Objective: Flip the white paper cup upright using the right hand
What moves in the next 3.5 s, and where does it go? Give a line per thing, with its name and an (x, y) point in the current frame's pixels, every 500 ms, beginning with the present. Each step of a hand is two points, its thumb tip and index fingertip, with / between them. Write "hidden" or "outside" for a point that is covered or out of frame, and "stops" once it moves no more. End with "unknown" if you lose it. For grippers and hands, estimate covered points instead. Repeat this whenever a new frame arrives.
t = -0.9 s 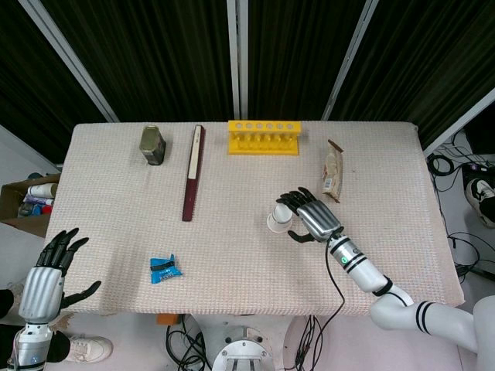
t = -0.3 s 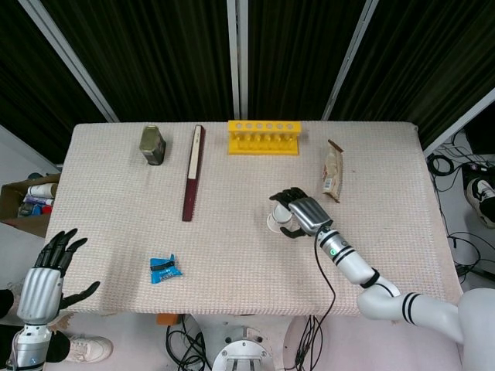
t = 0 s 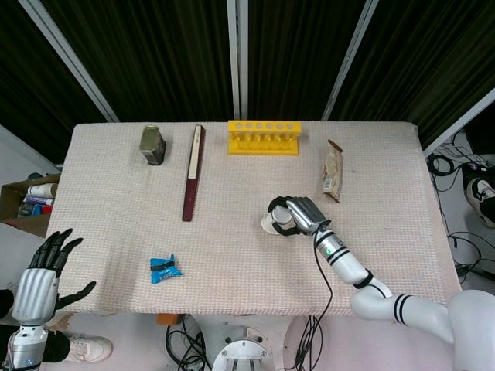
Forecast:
white paper cup: (276, 220) (273, 218) (288, 208) (288, 208) (285, 207) (273, 207) stops
left robot hand: (95, 282)/(82, 239) (101, 281)/(89, 237) (104, 280)/(92, 237) (100, 281)/(88, 238) (95, 284)/(82, 240) (100, 283)/(87, 240) (99, 283)/(88, 240) (92, 279)/(81, 236)
right robot hand: (273, 224)/(268, 210) (277, 216)/(270, 204) (299, 230)/(292, 190) (293, 229)/(283, 185) (272, 218)/(267, 194) (264, 217)/(260, 192) (267, 228)/(265, 188) (306, 230)/(304, 186)

